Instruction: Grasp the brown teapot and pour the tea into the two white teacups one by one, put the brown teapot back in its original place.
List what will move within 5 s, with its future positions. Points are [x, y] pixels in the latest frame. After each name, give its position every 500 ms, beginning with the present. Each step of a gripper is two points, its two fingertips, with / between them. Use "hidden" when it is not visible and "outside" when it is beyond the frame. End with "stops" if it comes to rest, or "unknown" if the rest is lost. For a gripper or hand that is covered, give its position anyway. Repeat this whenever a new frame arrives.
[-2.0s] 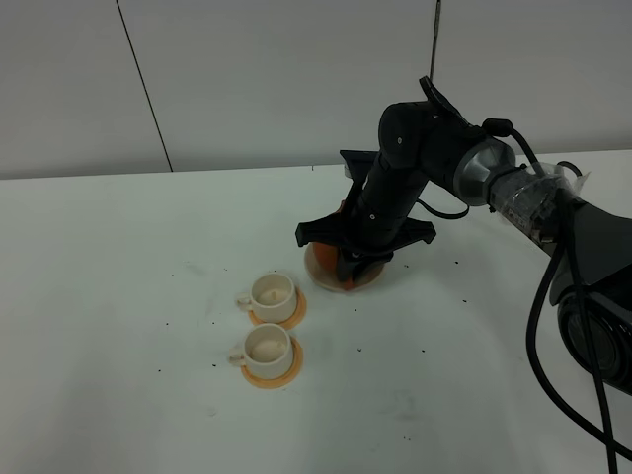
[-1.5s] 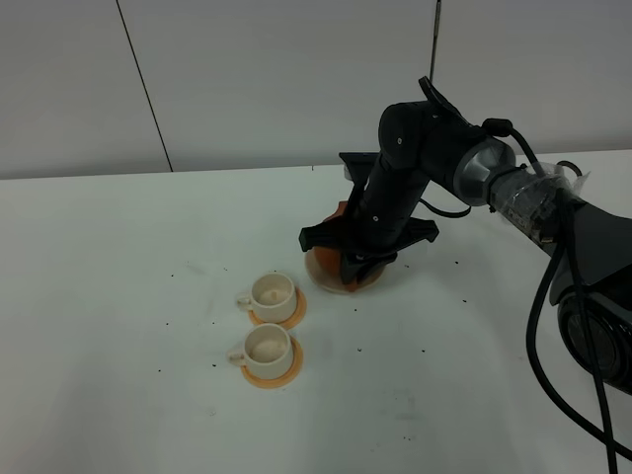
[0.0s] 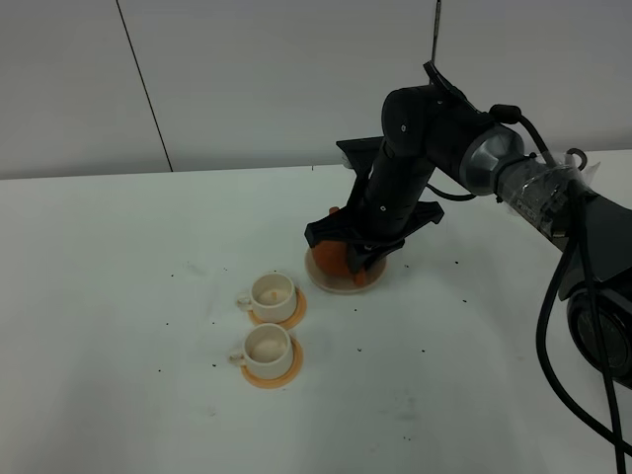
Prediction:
black robot gripper: [354, 274]/[365, 271] [354, 275]/[366, 272] [352, 283]/[372, 279] [352, 281]/[376, 277] [353, 275]/[378, 272] [355, 271]/[380, 267] stops

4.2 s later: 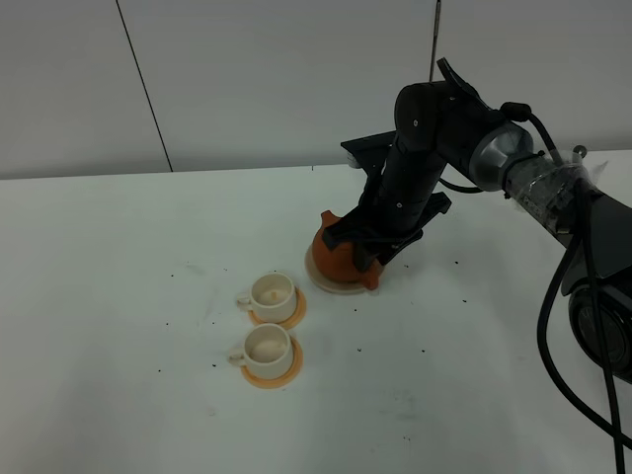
brown teapot: [345, 252] [345, 252] [343, 252] [343, 252] [343, 252] [343, 252] [341, 251] [341, 251] [340, 251] [335, 252] [331, 246]
black robot gripper: [360, 272]/[383, 265] [361, 273]/[383, 265] [361, 275]/[382, 265] [361, 276]/[382, 266] [361, 277]/[381, 269] [360, 280]/[380, 271] [360, 279]/[375, 274] [360, 279]/[372, 275] [359, 279]/[371, 274] [356, 275]/[367, 269] [353, 269]/[365, 263]

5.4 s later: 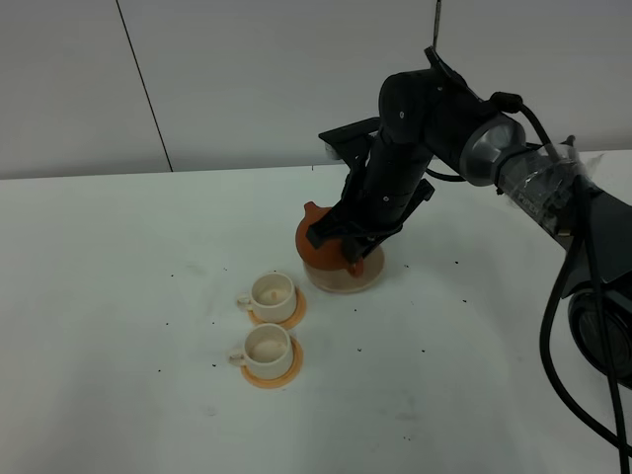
brown teapot: [328, 239] [309, 217] [279, 208] [260, 217] [265, 253] [286, 263] [302, 263] [313, 267] [325, 272] stops
black robot gripper: [351, 263]/[362, 257] [336, 244]/[347, 237] [316, 234]/[326, 227] [304, 242]/[313, 233] [312, 269]/[317, 259] [331, 275]/[336, 265] [346, 274]/[351, 264] [357, 276]/[361, 265] [368, 278]/[372, 267] stops

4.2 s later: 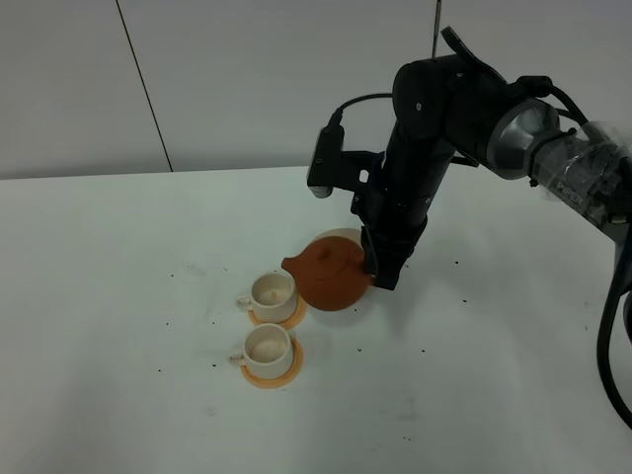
brown teapot: [331, 274] [330, 272] [329, 270] [328, 269] [326, 274] [324, 279] [333, 284] [330, 280] [328, 274] [326, 264] [324, 254]
black robot gripper: [373, 278]/[377, 268] [373, 278]/[377, 267] [372, 278]/[376, 267] [371, 277]/[375, 267] [369, 282]/[373, 271] [367, 287]/[371, 276] [375, 289]/[378, 278] [373, 286]/[375, 275] [370, 280]/[372, 269] [367, 272]/[369, 261] [364, 264]/[366, 253]

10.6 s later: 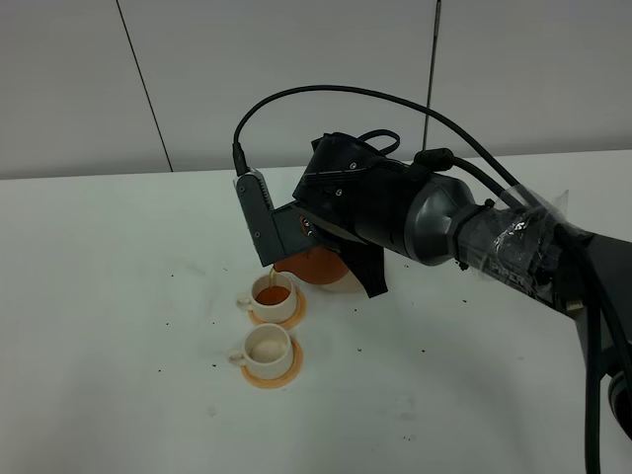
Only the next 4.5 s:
brown teapot: [317, 250] [319, 249] [322, 247] [323, 247] [322, 249] [323, 251] [327, 253] [330, 255] [338, 270] [326, 300]
black robot gripper: [354, 253]/[357, 242] [356, 251]/[358, 240] [358, 249]/[360, 238] [359, 249]/[361, 238] [359, 252]/[361, 241] [361, 254]/[363, 243] [366, 257]/[368, 246] [372, 260]/[374, 249] [382, 272]/[384, 261] [370, 302]/[373, 290]

